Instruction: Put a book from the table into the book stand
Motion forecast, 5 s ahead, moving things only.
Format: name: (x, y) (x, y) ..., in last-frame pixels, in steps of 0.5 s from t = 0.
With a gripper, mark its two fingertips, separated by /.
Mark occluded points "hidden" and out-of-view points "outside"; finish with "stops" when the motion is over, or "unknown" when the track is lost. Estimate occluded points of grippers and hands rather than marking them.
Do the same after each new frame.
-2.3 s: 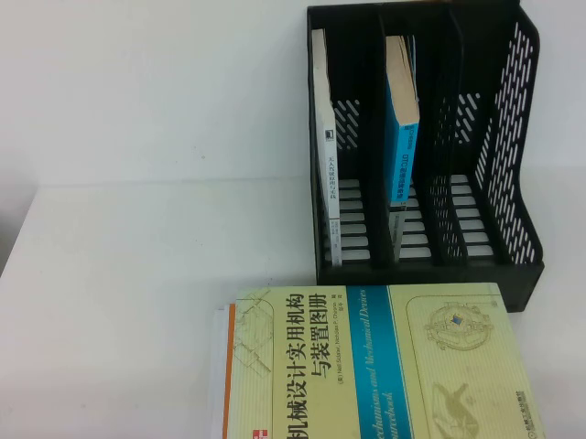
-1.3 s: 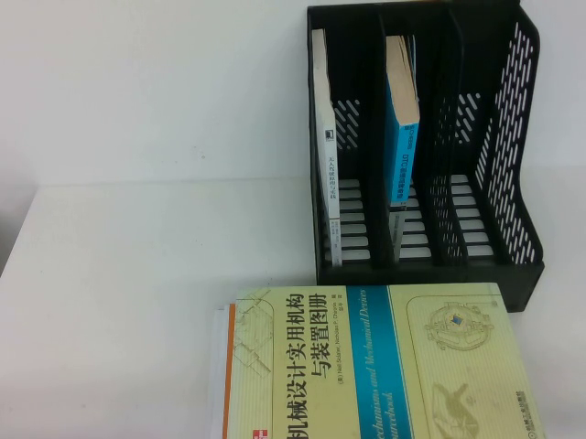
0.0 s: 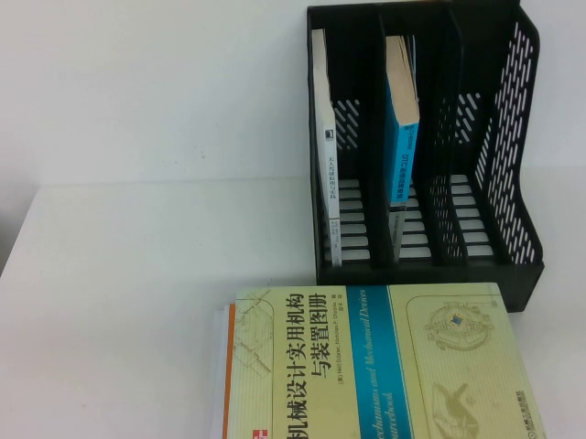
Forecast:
robot's left gripper: outside (14, 334)/(14, 334) (83, 342)/(83, 342) (95, 350)/(95, 350) (105, 355)/(105, 355) (116, 361)/(116, 361) (125, 361)/(125, 361) (130, 367)/(130, 367) (132, 372)/(132, 372) stops
robot's right gripper: outside outside (579, 356)/(579, 356) (570, 366)/(570, 366) (563, 371)/(563, 371) (559, 374)/(559, 374) (525, 380)/(525, 380) (528, 371)/(528, 371) (541, 402)/(541, 402) (542, 375)/(542, 375) (546, 389)/(546, 389)

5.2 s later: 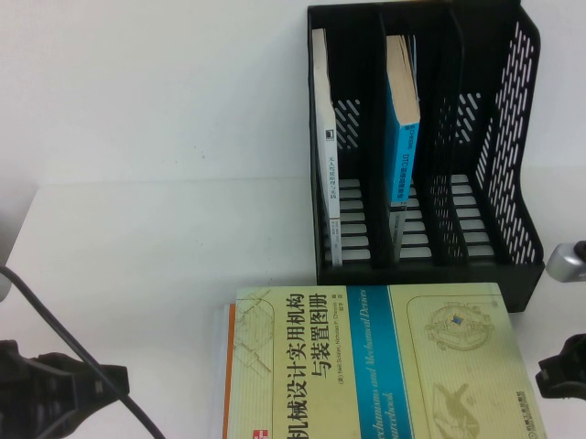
yellow-green book with blue spine: (377, 370) (373, 371) (352, 369) (334, 363) (324, 367) (311, 366) (296, 364) (279, 366) stops
robot's left gripper: (132, 372)/(132, 372) (132, 370)/(132, 370) (136, 365)/(136, 365) (139, 339)/(139, 339) (147, 330)/(147, 330) (127, 308)/(127, 308) (145, 324)/(145, 324) (104, 320)/(108, 319) (85, 349)/(125, 343) (69, 259)/(86, 234) (87, 321)/(98, 290)
robot's right gripper: (543, 389)/(543, 389) (533, 390)/(533, 390) (496, 399)/(496, 399) (480, 384)/(480, 384) (468, 388)/(468, 388) (452, 380)/(452, 380) (437, 376)/(437, 376) (428, 389)/(428, 389) (457, 376)/(458, 376) (466, 367)/(466, 367) (466, 371)/(466, 371)

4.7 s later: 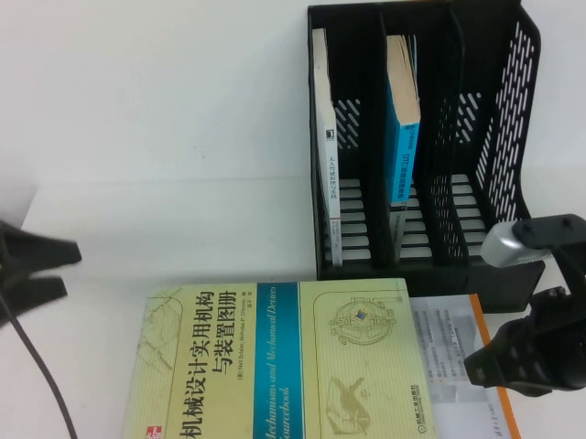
yellow-green book with blue spine: (279, 366) (279, 366) (288, 367) (289, 366) (289, 365) (289, 365) (286, 364) (271, 359) (253, 352) (233, 345) (220, 340)
robot's left gripper: (71, 280)/(82, 250) (123, 330)/(136, 300) (157, 351)/(168, 321) (159, 348)/(170, 318) (131, 346)/(141, 316) (142, 381)/(153, 351) (181, 389)/(197, 360) (183, 383)/(199, 353) (181, 387)/(197, 361) (161, 351)/(167, 334) (138, 326)/(143, 312)
robot's right gripper: (467, 370)/(467, 370) (463, 370)/(463, 370) (460, 370)/(460, 370) (459, 382)/(459, 382) (454, 399)/(454, 399) (434, 391)/(434, 391) (432, 389)/(432, 389) (415, 384)/(415, 384) (388, 375)/(388, 375) (392, 379)/(392, 379) (429, 397)/(429, 397)

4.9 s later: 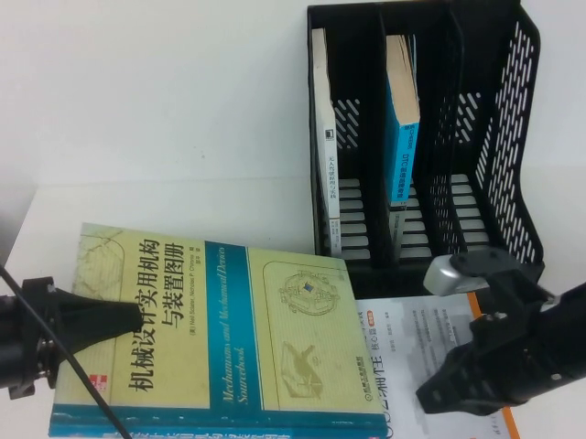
yellow-green book with blue spine: (218, 339) (227, 343) (198, 309) (195, 265) (264, 203) (374, 131) (441, 89) (445, 93) (450, 99) (455, 111) (460, 123)
robot's left gripper: (140, 326)/(145, 313) (149, 327)/(155, 313) (123, 275)/(133, 263) (111, 232)/(121, 218) (192, 138)/(203, 125) (349, 47)/(364, 33) (394, 4)/outside (390, 3)/outside (427, 40)/(448, 29) (433, 38)/(455, 27) (450, 87)/(472, 81)
robot's right gripper: (419, 399)/(419, 399) (466, 385)/(466, 385) (490, 382)/(490, 382) (508, 365)/(508, 365) (576, 315)/(576, 315) outside outside outside outside outside outside

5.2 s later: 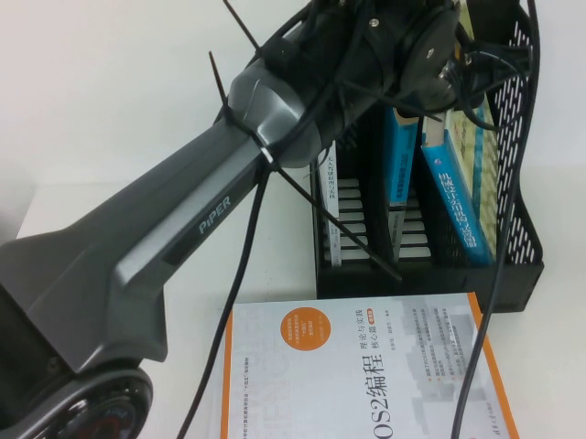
yellow-green book with blue spine: (461, 128) (461, 130) (465, 135) (477, 138) (483, 139) stops
robot's left gripper: (453, 93)/(476, 88) (454, 95)/(476, 90) (456, 102)/(477, 96) (462, 33)/(514, 25) outside outside (322, 127)/(322, 127) (336, 147)/(336, 147) (342, 200)/(342, 200) (144, 98)/(144, 98) outside

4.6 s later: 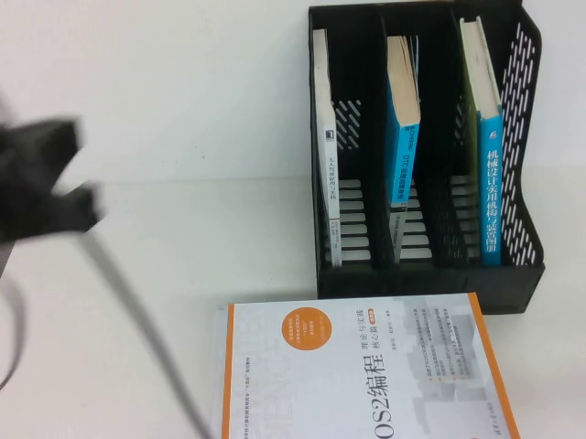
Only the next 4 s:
robot's left gripper: (88, 129)/(88, 129) outside outside outside stops

